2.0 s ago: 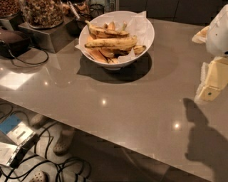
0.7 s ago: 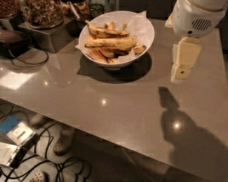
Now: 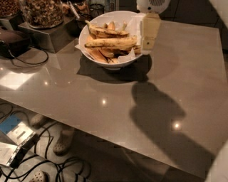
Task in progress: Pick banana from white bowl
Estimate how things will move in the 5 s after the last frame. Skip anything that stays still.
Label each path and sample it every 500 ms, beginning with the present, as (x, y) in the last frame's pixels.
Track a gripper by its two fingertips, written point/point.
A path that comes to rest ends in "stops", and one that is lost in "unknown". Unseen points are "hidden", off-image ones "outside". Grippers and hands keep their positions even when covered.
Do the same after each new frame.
robot gripper with cream fingers: (145, 53)/(139, 9) (137, 49)/(132, 8) (128, 44)/(125, 7) (122, 41)/(119, 8) (119, 42)/(118, 12) (119, 43)/(118, 17) (119, 43)/(118, 21) (120, 45)/(118, 24) (120, 48)/(119, 25) (120, 51)/(118, 25) (120, 49)/(118, 26)

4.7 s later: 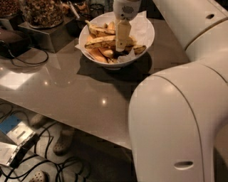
brown-spotted yellow banana: (111, 42) (111, 42) (111, 42) (111, 42) (111, 42) (111, 42) (111, 41) (112, 41) (116, 40) (121, 38) (125, 33)
robot gripper with cream fingers: (120, 51)/(118, 25) (120, 48)/(119, 26) (121, 47)/(119, 27) (121, 47)/(119, 27) (121, 47)/(120, 28) (121, 49)/(119, 30) (120, 48)/(119, 33) (121, 47)/(120, 35) (123, 47)/(123, 34) (126, 45)/(125, 33) (130, 41)/(129, 29)

